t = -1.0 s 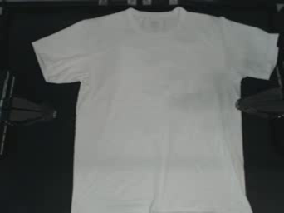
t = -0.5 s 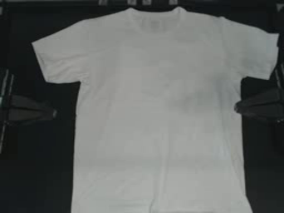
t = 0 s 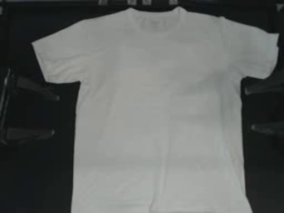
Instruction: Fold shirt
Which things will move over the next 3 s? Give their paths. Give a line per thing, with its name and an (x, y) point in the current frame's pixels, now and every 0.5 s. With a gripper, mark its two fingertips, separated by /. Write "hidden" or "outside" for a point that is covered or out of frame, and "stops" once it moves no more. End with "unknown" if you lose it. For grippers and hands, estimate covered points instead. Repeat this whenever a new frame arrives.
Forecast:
robot's left gripper: (55, 97)/(48, 139) (79, 117)/(70, 158) (74, 136)/(72, 176) (83, 164)/(80, 204) (83, 180)/outside (88, 184)/outside (91, 193)/outside
robot's right gripper: (248, 132)/(241, 92) (265, 151)/(254, 113) (258, 177)/(250, 137) (258, 211)/(256, 171) outside/(250, 184) outside/(239, 186) outside/(235, 192)

